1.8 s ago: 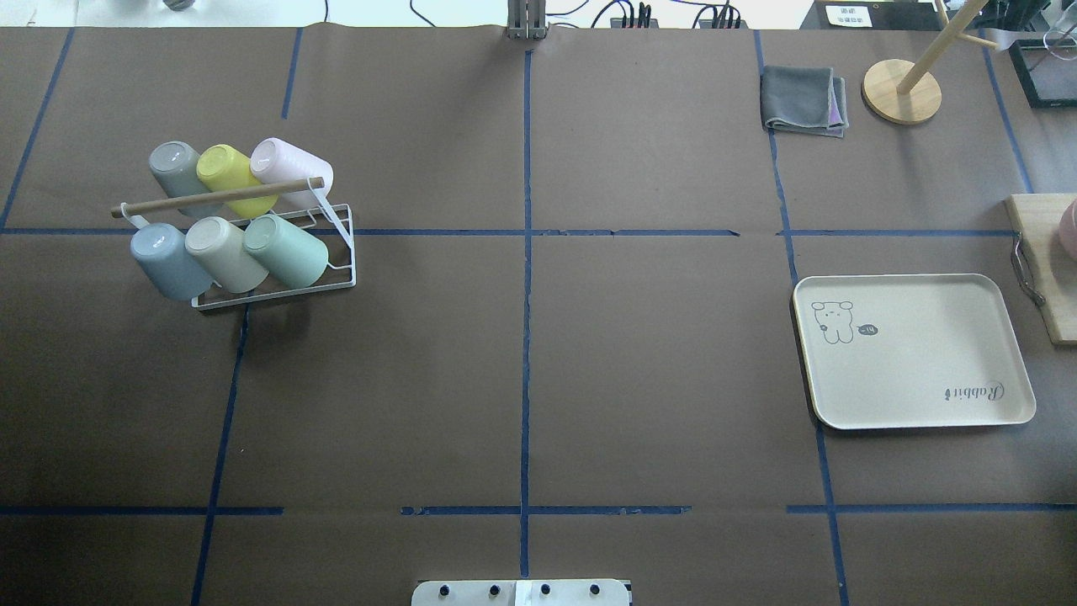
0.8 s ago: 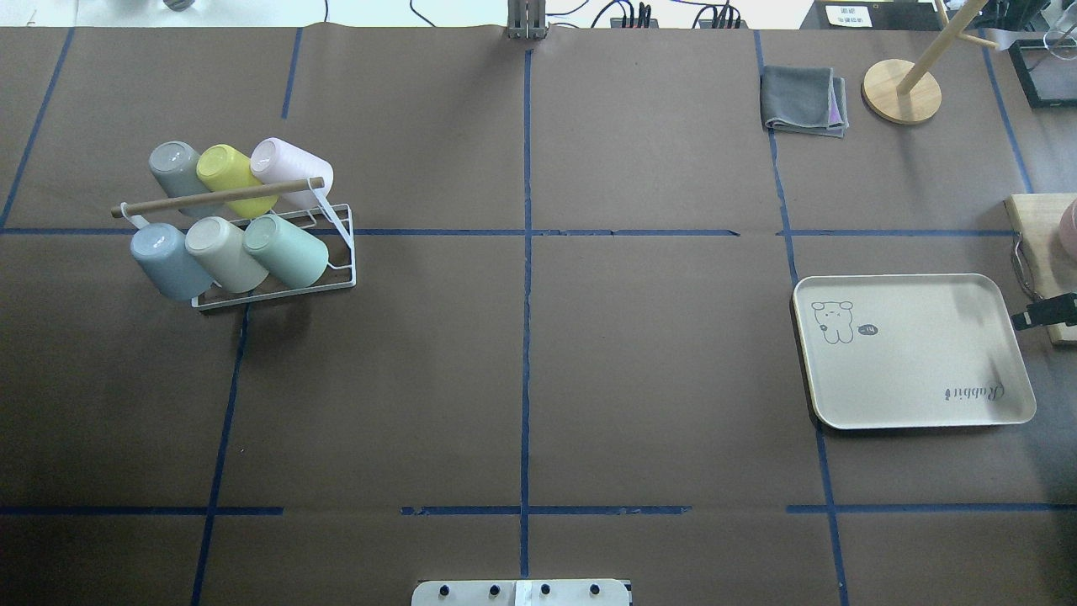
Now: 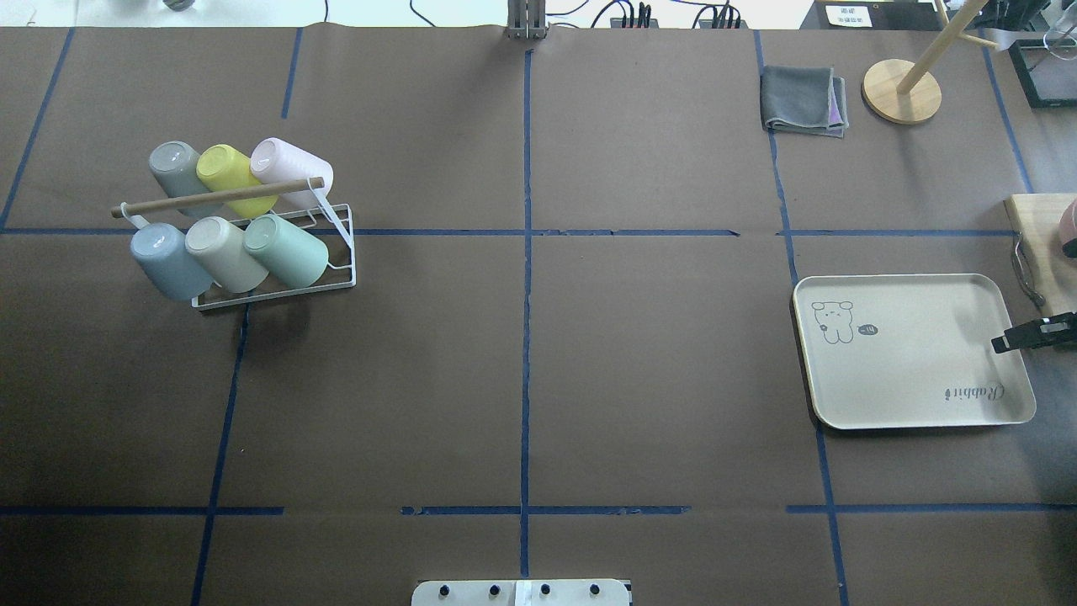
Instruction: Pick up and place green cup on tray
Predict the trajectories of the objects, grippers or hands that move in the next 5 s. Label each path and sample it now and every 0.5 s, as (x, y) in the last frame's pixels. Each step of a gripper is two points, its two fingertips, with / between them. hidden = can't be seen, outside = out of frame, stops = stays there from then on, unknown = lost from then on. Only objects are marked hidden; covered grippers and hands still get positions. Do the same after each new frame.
cream rabbit tray: (912, 350) (911, 363) (906, 368) (879, 344) (813, 310) (685, 282) (592, 293) (563, 311) (546, 331) (535, 345) (535, 345)
robot's right gripper: (996, 346)/(1031, 341) (998, 343)/(1009, 342) (998, 340)/(1001, 340) (984, 327)/(986, 326) (927, 295)/(930, 296) (792, 273)/(794, 274) (671, 290)/(674, 290) (633, 322)/(635, 322) (632, 335)/(635, 336) (639, 336)/(641, 336) (628, 324)/(660, 327)

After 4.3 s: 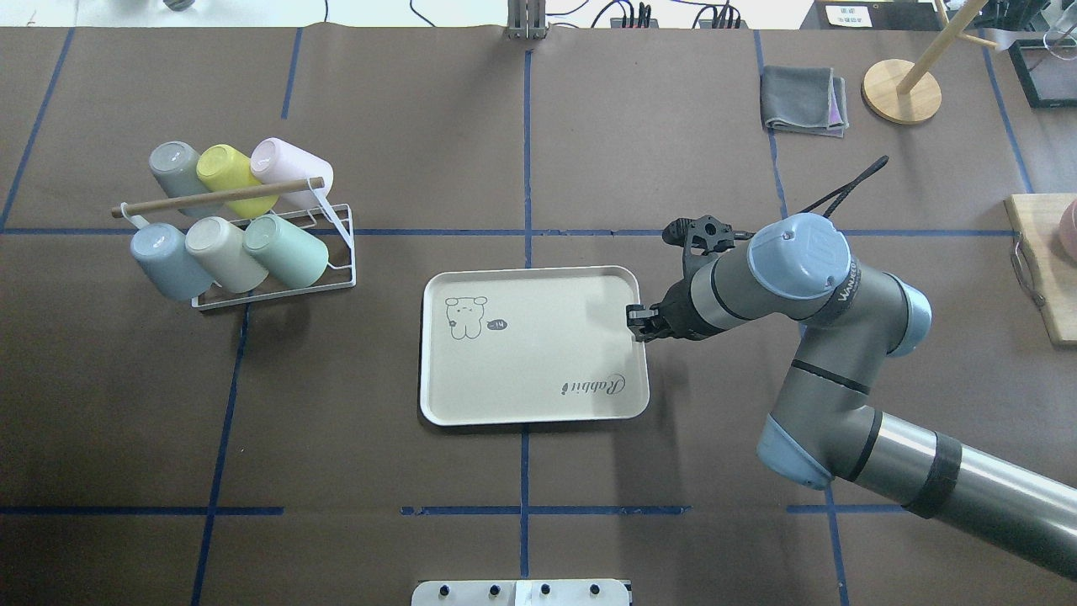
robot's left gripper: outside outside outside outside outside outside outside outside (43, 73)/(80, 133) (190, 134)/(221, 206) (235, 149)/(236, 229)
robot's right gripper: (638, 336)/(640, 336) (630, 332)/(652, 333) (648, 278)/(704, 283) (786, 195)/(848, 187) (1014, 211)/(1075, 187) outside outside outside outside outside outside

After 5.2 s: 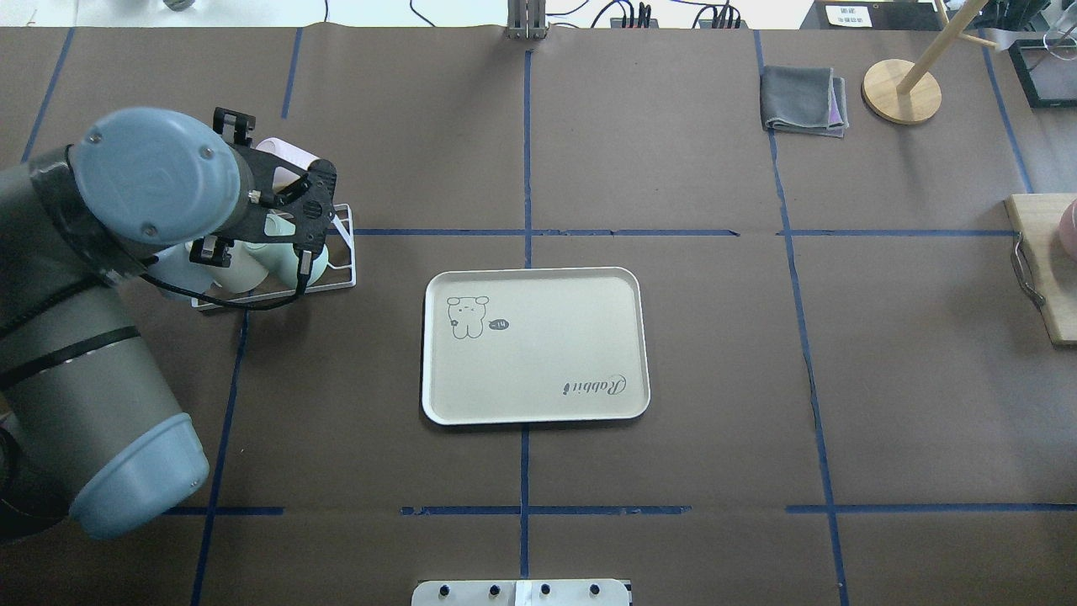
green cup: (286, 251) hidden hidden (286, 251) (286, 251) (286, 251) (285, 251) (284, 251) (282, 244) (275, 235) (249, 218)
robot's left gripper: (240, 151)/(225, 229) (250, 169)/(203, 234) (279, 202)/(222, 257) (292, 213)/(235, 262) (300, 215)/(246, 262) (297, 221)/(246, 268) (308, 226)/(260, 272) (309, 229)/(265, 273) (305, 230)/(273, 263) (301, 223)/(272, 253) (291, 207)/(261, 239)

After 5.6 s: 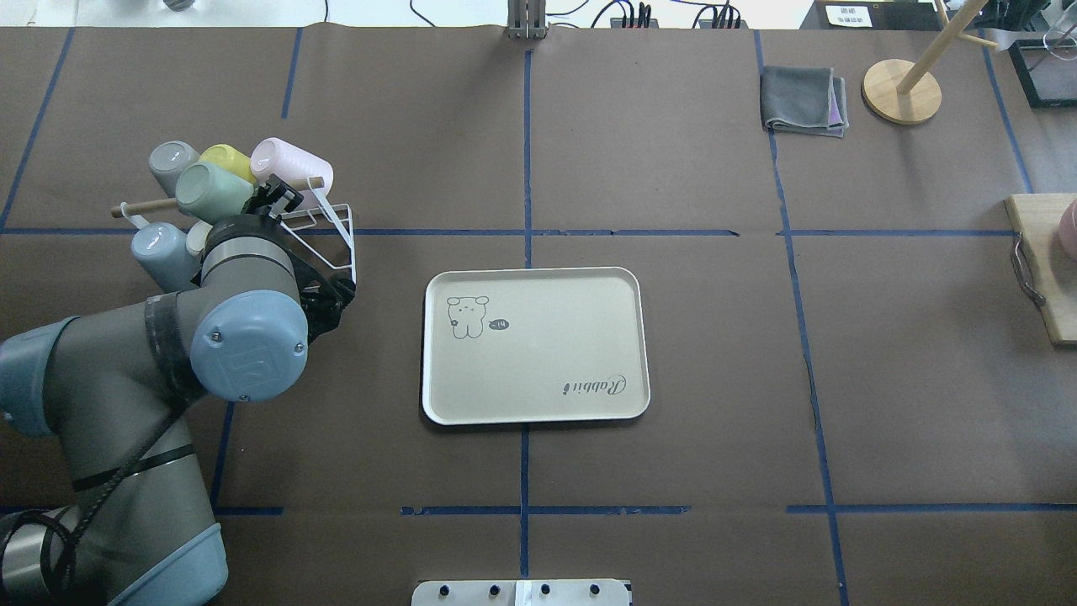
green cup: (219, 197) (212, 187) (254, 227) hidden (413, 268) (449, 276) (490, 291) (509, 299) stops
robot's left gripper: (260, 188)/(227, 223) (256, 172)/(231, 214) (298, 210)/(303, 260) (360, 223)/(390, 265) (425, 237)/(459, 267) (460, 253)/(494, 282) (493, 268)/(526, 295) (501, 273)/(534, 301) stops

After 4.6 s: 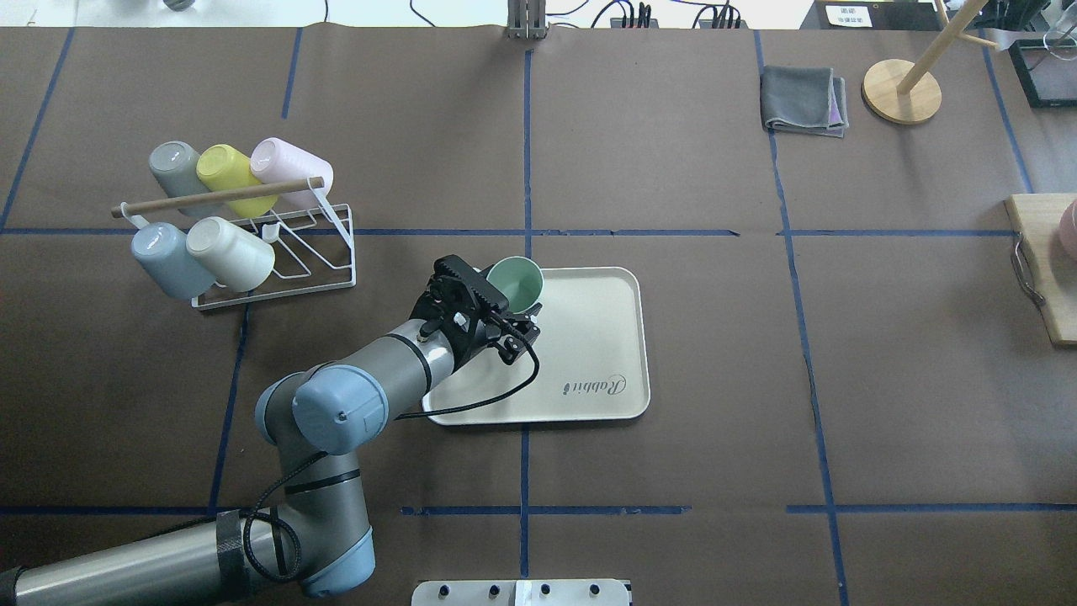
green cup: (512, 290) (515, 302) (519, 315) (522, 325) stops
robot's left gripper: (494, 272)/(534, 306) (495, 273)/(536, 307) (509, 295)/(549, 330) (509, 296)/(557, 339) (518, 273)/(568, 320) (462, 235)/(508, 286) (361, 207)/(405, 266) (193, 135)/(230, 208) outside/(9, 150) outside outside

